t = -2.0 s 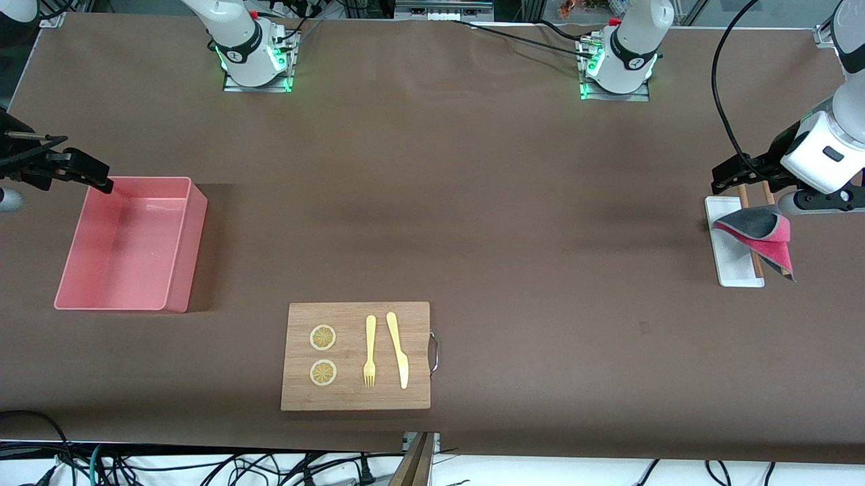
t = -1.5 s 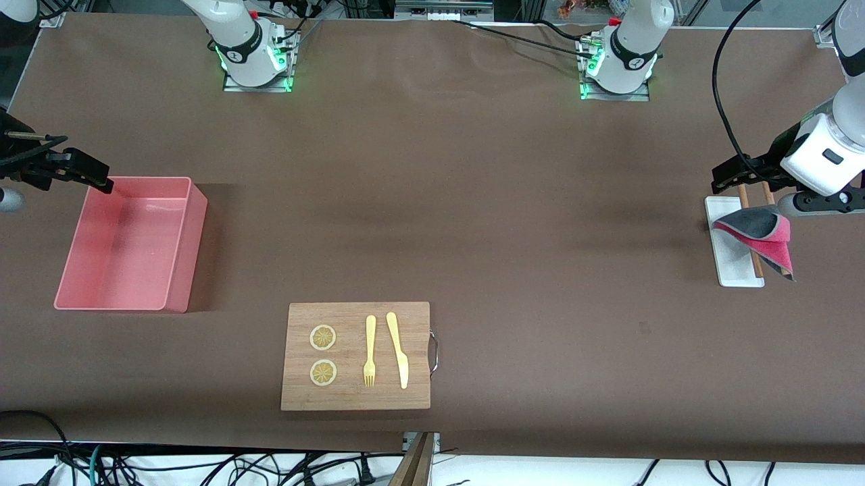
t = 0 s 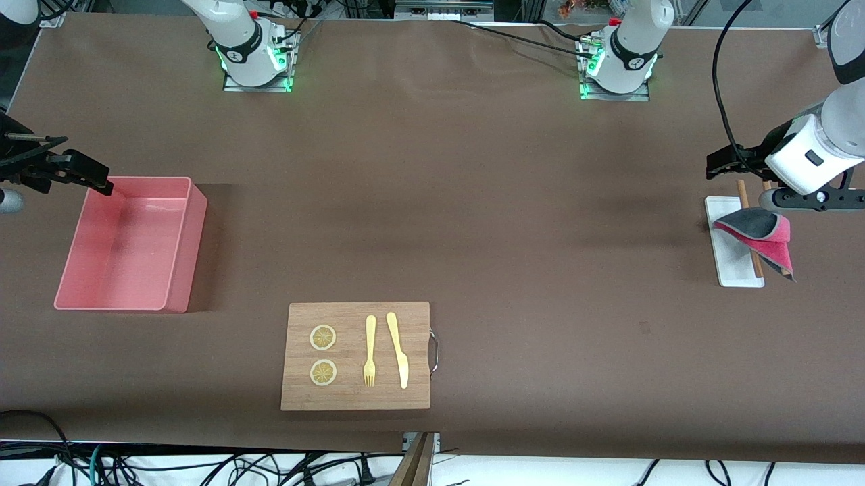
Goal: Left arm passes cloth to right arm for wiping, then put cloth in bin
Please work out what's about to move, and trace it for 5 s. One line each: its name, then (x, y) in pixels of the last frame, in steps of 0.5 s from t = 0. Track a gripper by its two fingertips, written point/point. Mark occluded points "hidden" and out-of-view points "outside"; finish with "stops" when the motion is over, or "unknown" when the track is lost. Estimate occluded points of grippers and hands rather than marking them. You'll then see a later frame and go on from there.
pink and grey cloth: (760, 236) (760, 236) (760, 236) (760, 236) (760, 236) (760, 236) (760, 236) (762, 238) (766, 242) (771, 245) (743, 229)
robot's left gripper: (709, 173)/(760, 174) (734, 176)/(792, 179) (740, 207)/(795, 216) (739, 212)/(782, 231) (760, 217)/(791, 234) (761, 221)/(781, 233) (766, 225)/(780, 234) (771, 229)/(785, 237) (778, 234)/(779, 235) (800, 226)/(801, 226) (803, 180)/(804, 180)
robot's right gripper: (51, 188)/(108, 191) (51, 188)/(108, 191) (51, 188)/(108, 191) (50, 188)/(107, 191) (50, 189)/(107, 191) (51, 189)/(107, 191) (60, 196)/(115, 198) (63, 197)/(117, 199) (70, 199)/(123, 201) (87, 204)/(139, 206) (160, 216)/(196, 233)

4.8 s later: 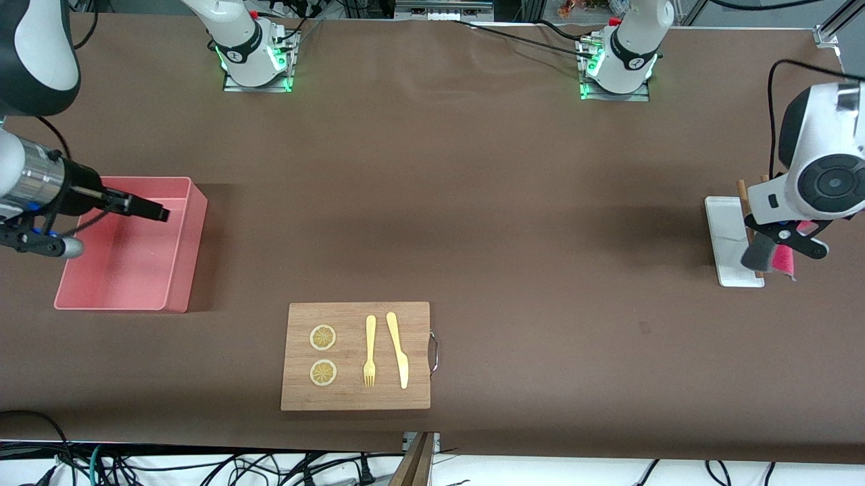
pink and grey cloth: (773, 247) (707, 208) (607, 200) (545, 196) (513, 203) (468, 207) (458, 203) stops
robot's left gripper: (808, 199)/(809, 199) (760, 174)/(760, 175) (631, 161)/(631, 161) (564, 159)/(565, 159) (520, 165)/(521, 165) (469, 168)/(470, 168) (454, 162)/(454, 161) stops
robot's right gripper: (120, 206)/(164, 216) (207, 229)/(237, 252) (282, 241)/(304, 271) (340, 255)/(355, 290) (394, 258)/(405, 293) (423, 242)/(433, 277) (425, 222)/(439, 257) (391, 220)/(407, 256) (402, 196)/(422, 230) (411, 187)/(430, 215) (427, 196)/(428, 198)

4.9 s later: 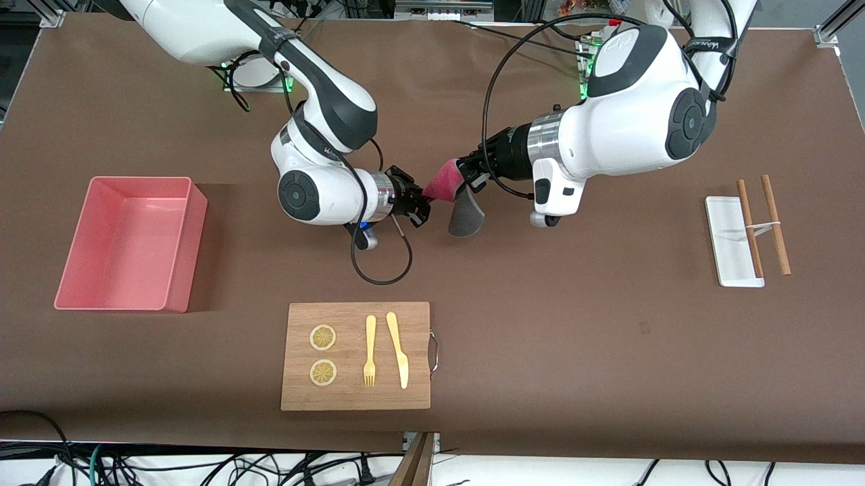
pink and grey cloth: (456, 197) (451, 200) (430, 223) (430, 227) (410, 230) (351, 235) (293, 240) (287, 243) (330, 243) (342, 244) (328, 246)
robot's left gripper: (455, 165)/(455, 164) (455, 165)/(456, 164) (469, 190)/(485, 167) (527, 204)/(559, 175) (605, 219)/(648, 208) (671, 195)/(724, 199) (687, 180)/(739, 185) stops
robot's right gripper: (426, 193)/(429, 200) (421, 203)/(422, 204) (413, 203)/(414, 204) (411, 199)/(412, 199) (388, 203)/(389, 203) (309, 224)/(309, 225) (238, 234)/(239, 234) (249, 245)/(250, 246) (329, 250)/(329, 250) (381, 240)/(382, 241) (340, 244)/(340, 244)

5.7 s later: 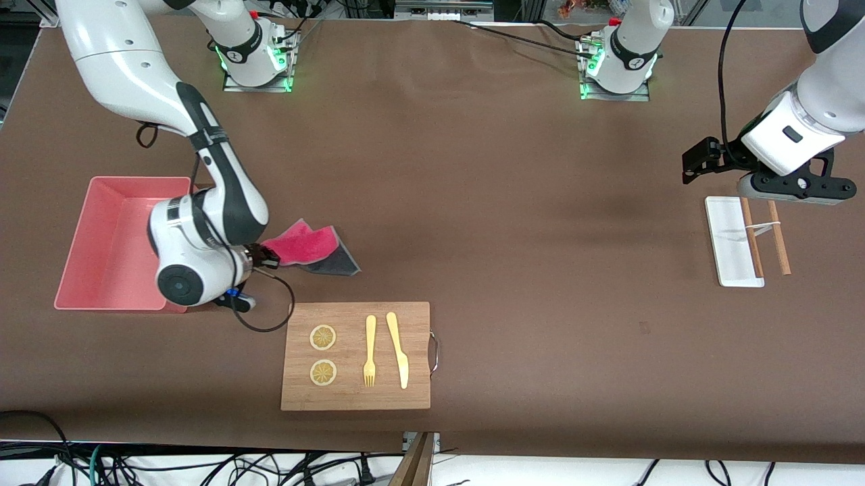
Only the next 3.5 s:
pink and grey cloth: (309, 248) (229, 225) (149, 202) (128, 213) (141, 228) (151, 236) stops
robot's right gripper: (263, 247)/(264, 247) (214, 228)/(215, 229) (102, 188)/(103, 188) (74, 194)/(75, 195) (109, 218)/(110, 218) (101, 231)/(123, 232) (54, 211)/(99, 212) (49, 184)/(99, 181)

